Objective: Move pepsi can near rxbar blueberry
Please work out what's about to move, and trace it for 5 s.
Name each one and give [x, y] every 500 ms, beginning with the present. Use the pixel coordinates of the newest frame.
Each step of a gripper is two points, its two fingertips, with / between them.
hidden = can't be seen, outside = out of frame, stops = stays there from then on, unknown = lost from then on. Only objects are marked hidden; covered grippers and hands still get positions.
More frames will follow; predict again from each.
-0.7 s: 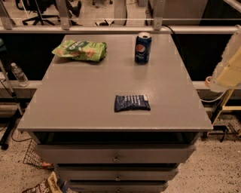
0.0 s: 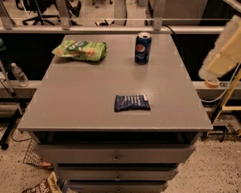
blue pepsi can: [143, 48] [143, 48] [143, 48] [143, 48] [143, 48] [143, 48] [143, 48] [143, 48] [143, 48] [142, 48] [138, 48]
robot gripper with yellow fingers: [203, 75]/[207, 63] [172, 62]/[175, 49] [140, 48]/[142, 36] [137, 49]/[140, 36] [134, 47]/[139, 34] [136, 47]/[140, 36] [137, 48]/[140, 36] [137, 48]/[140, 36] [134, 47]/[140, 36] [133, 46]/[139, 36] [130, 46]/[133, 35]

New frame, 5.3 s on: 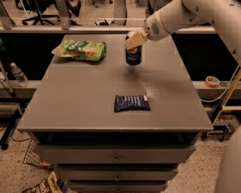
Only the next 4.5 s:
blue pepsi can: [134, 49] [132, 56] [130, 71] [129, 79] stops
robot gripper with yellow fingers: [126, 46]/[129, 35] [124, 53]/[127, 41] [120, 68]/[125, 56] [119, 76]/[124, 64] [119, 78]/[124, 66] [119, 78]/[124, 66] [119, 78]/[124, 66] [118, 79]/[124, 66] [116, 83]/[124, 67] [119, 85]/[128, 69]

